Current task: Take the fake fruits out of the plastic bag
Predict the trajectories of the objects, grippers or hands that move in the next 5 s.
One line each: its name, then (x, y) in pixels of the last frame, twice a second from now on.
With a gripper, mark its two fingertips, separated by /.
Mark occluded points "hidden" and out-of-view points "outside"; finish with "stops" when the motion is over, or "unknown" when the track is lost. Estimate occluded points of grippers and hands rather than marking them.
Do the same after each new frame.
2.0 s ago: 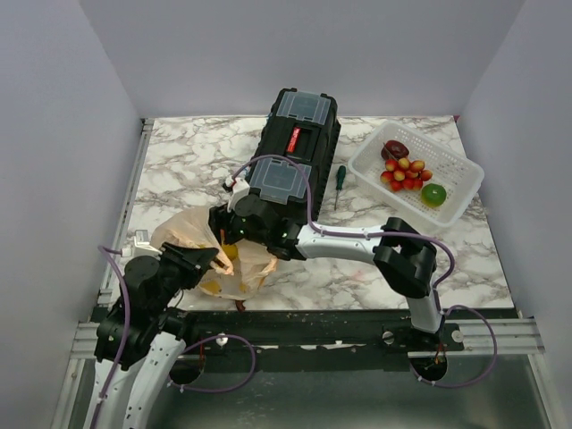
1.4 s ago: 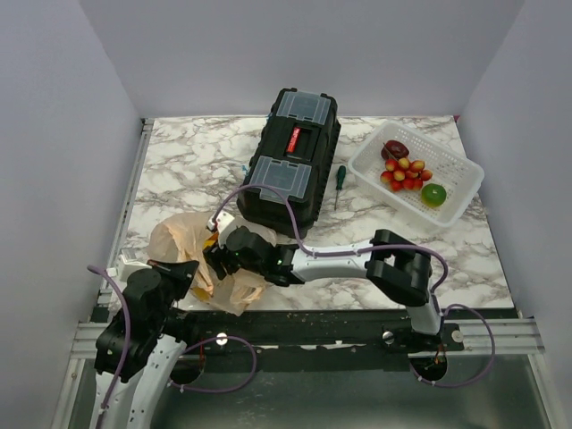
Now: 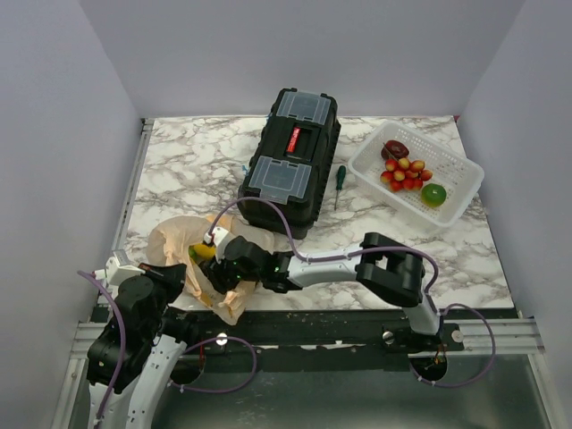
translucent peach plastic bag: (210, 265) (207, 265) (208, 262) (207, 260) (206, 257) (206, 256) (208, 250) (211, 253) stops
elongated yellow mango: (206, 251) (206, 249) hidden hidden hidden (204, 243) (209, 224) (261, 187) (405, 177) (412, 188) (412, 191)
robot's left gripper: (182, 264)/(182, 264) (181, 265)/(181, 264) (181, 265)/(181, 264) (181, 265)/(181, 264) (177, 264)/(177, 263) (159, 258)/(160, 258) (169, 252)/(170, 252) (173, 250)/(173, 250) (175, 250)/(175, 250) (179, 246)/(180, 246) (176, 243)/(176, 243)
robot's right gripper: (206, 284)/(213, 274) (205, 265)/(218, 250) (205, 257)/(216, 243) (201, 261)/(214, 238) (210, 259)/(218, 243) (205, 254)/(214, 238) (198, 242)/(208, 225) (249, 181)/(266, 172) (406, 153)/(423, 161) (409, 179)/(425, 185) (404, 185)/(424, 191)

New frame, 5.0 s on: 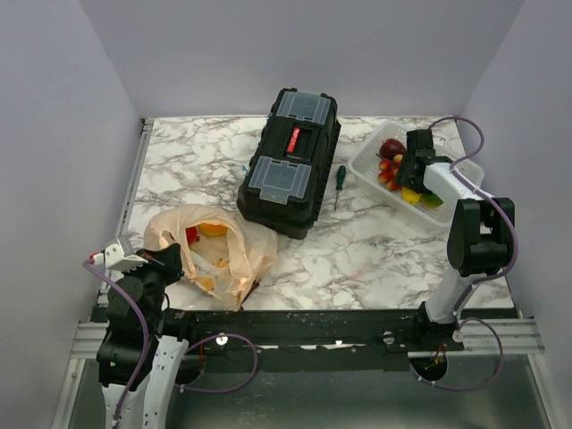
translucent peach plastic bag: (211, 254) (211, 254) (211, 254) (211, 254) (213, 253) (224, 249) (241, 252) (227, 252) (224, 254) (227, 254) (230, 253)
yellow lemon: hidden hidden hidden hidden hidden hidden (264, 258) (241, 257) (241, 259) (238, 256) (235, 256)
robot's left gripper: (176, 243)/(176, 243) (177, 243)/(177, 242) (180, 242)/(180, 242) (182, 243)/(182, 243) (182, 243)/(183, 243) (184, 243)/(184, 243) (189, 244)/(190, 244) (205, 251)/(205, 251) stops
robot's right gripper: (404, 185)/(423, 191) (407, 163)/(435, 174) (301, 197)/(324, 195) (224, 248)/(236, 240) (218, 261)/(228, 254) (270, 264)/(280, 253) (284, 271)/(300, 255) (261, 262)/(279, 243) (248, 245)/(262, 231) (234, 257)/(249, 244) (233, 262)/(252, 248)

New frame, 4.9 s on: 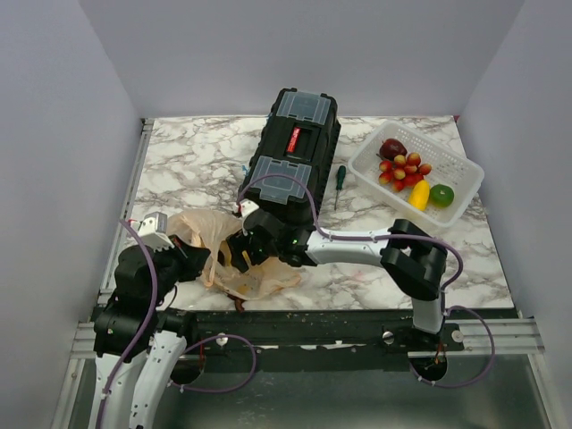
translucent peach plastic bag: (230, 253) (231, 253) (231, 254) (230, 254) (228, 255) (221, 251) (214, 248) stops
robot's left gripper: (208, 249)/(208, 249) (208, 249)/(209, 249) (208, 249)/(208, 249) (208, 249)/(208, 249) (208, 249)/(208, 249) (206, 249)/(207, 249) (191, 247)/(191, 247) (197, 248)/(198, 248) stops
robot's right gripper: (233, 262)/(252, 248) (233, 261)/(255, 246) (234, 252)/(248, 243) (234, 263)/(253, 250) (227, 263)/(246, 247) (219, 252)/(232, 241) (224, 244)/(237, 232) (215, 242)/(229, 230) (215, 250)/(230, 234) (216, 256)/(236, 235) (222, 256)/(238, 238)

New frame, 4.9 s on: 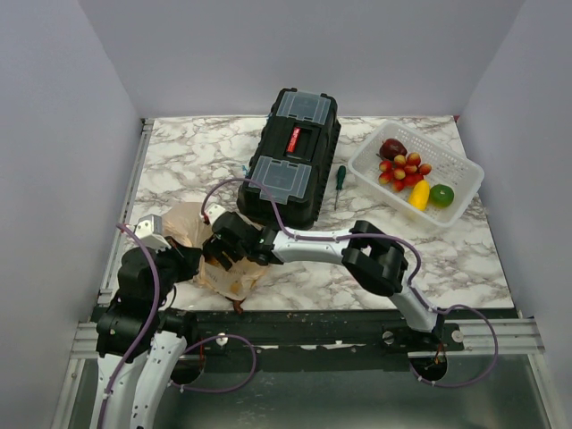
translucent peach plastic bag: (216, 250) (216, 248) (219, 244) (221, 240) (223, 242) (225, 246) stops
yellow lemon: hidden hidden hidden (224, 208) (219, 216) (213, 225) (265, 212) (354, 185) (410, 178) (409, 191) (405, 195)
maroon fruit with orange patch: hidden hidden hidden (240, 238) (243, 241) (247, 244) stops
robot's right gripper: (222, 256)/(238, 238) (214, 247)/(232, 230) (210, 243)/(230, 227) (215, 212)/(232, 202) (196, 231)/(207, 224) (202, 237)/(210, 232) (213, 207)/(219, 202) (334, 145)/(351, 151) (411, 171)/(431, 185) (405, 181)/(425, 193) (402, 179)/(427, 194)

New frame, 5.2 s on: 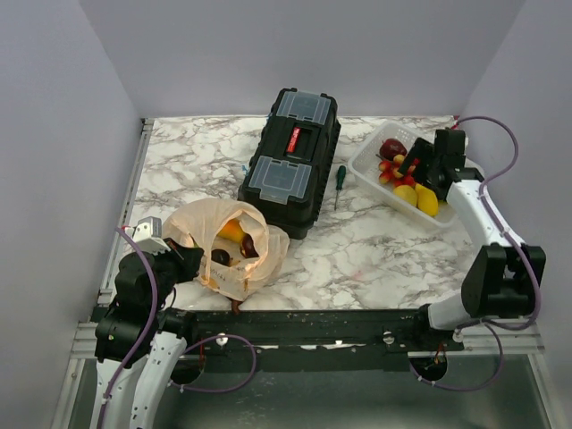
robot's right gripper: (400, 169)/(425, 183) (318, 182)/(345, 183) (240, 230)/(258, 218) (242, 264)/(253, 249) (267, 272)/(277, 258) (233, 243)/(245, 234) (237, 245)/(248, 239) (240, 239)/(259, 231) (250, 241)/(272, 230) (250, 244)/(271, 234) (248, 245)/(264, 236)

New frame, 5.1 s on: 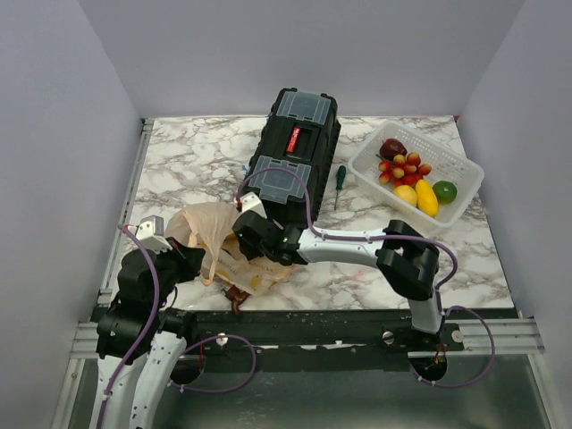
maroon fruit with orange patch: hidden (241, 247) (240, 249) hidden hidden hidden (259, 207) (310, 186) (361, 165) (376, 164) (373, 174)
robot's right gripper: (247, 246)/(263, 237) (243, 233)/(245, 232) (238, 246)/(255, 236) (234, 253)/(256, 239) (237, 252)/(255, 241) (237, 236)/(256, 224) (255, 209)/(275, 199) (347, 156)/(369, 159) (377, 145)/(397, 152) (371, 165)/(390, 171) (375, 151)/(401, 159)

